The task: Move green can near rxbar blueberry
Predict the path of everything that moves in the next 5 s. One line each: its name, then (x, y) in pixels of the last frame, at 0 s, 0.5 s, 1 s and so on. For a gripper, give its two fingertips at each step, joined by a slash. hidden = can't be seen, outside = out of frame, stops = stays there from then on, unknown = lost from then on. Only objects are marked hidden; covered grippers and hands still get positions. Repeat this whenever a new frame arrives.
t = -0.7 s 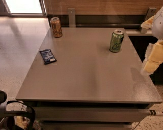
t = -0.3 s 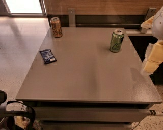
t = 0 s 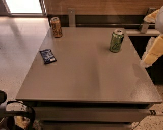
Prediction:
robot gripper: (142, 65)/(144, 19) (141, 49)/(152, 8) (137, 45)/(152, 10) (132, 45)/(148, 16) (129, 45)/(144, 18) (124, 46)/(138, 22) (118, 47)/(131, 28) (114, 46)/(125, 31) (112, 44)/(121, 33) (111, 42)/(118, 35) (110, 41)/(117, 34)

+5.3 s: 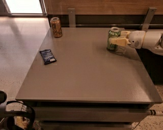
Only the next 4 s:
green can: (114, 39) (110, 40) (99, 44) (84, 51) (70, 54) (59, 56) (56, 58) (56, 58) (55, 58)
robot gripper: (109, 40)/(116, 34) (105, 42)/(112, 34) (94, 46)/(100, 39) (79, 53)/(85, 44) (64, 57)/(71, 47) (54, 59)/(60, 48) (51, 62)/(57, 50) (50, 62)/(56, 50) (50, 61)/(56, 50)

